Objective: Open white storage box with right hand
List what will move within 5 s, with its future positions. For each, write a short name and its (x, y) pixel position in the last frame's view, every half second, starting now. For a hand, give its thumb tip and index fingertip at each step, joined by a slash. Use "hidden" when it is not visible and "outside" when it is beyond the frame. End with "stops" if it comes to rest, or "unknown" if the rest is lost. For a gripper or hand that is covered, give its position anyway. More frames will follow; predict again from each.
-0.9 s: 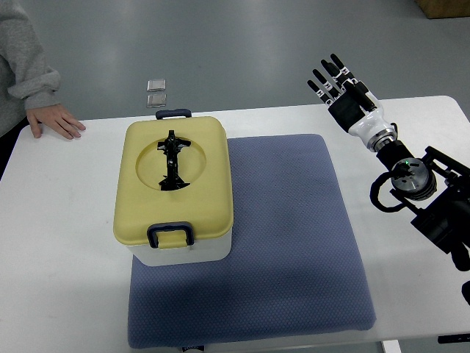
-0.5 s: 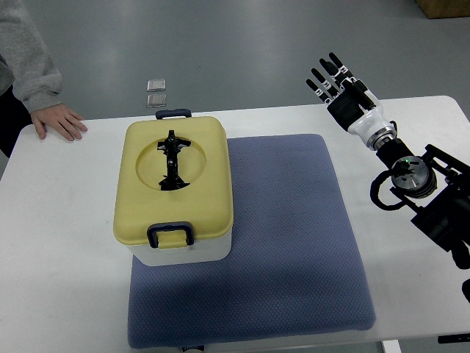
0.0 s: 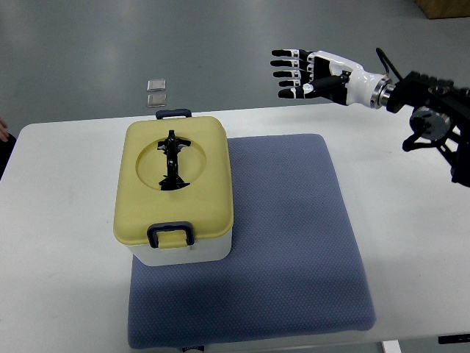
yellow lid with black handle: (174, 179) (174, 179) (174, 179) (174, 179) (174, 179) (174, 178) (175, 177) (176, 176) (181, 153) (188, 115) (335, 89)
right black and white robot hand: (305, 90)/(272, 53) (271, 108)/(228, 72) (237, 127)/(184, 90) (209, 141)/(150, 105) (197, 151)/(139, 116) (190, 154)/(139, 126) (188, 151)/(149, 134) (185, 147)/(158, 142) (190, 119)/(167, 118) (199, 77)/(176, 74) (344, 49)/(323, 51)

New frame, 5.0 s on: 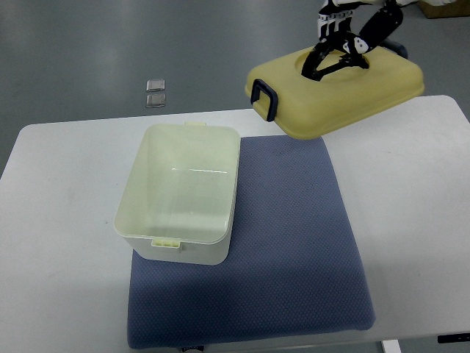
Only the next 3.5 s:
yellow lid with black handle: (335, 88) (319, 126) (303, 163) (289, 196) (285, 206) (285, 207) stops
right black and white robot hand: (344, 49)/(323, 50) (321, 94)/(301, 96) (297, 139)/(280, 142) (281, 177)/(258, 174) (296, 178)/(247, 146) (310, 133)/(273, 105) (324, 88)/(299, 63) (335, 52)/(319, 29)

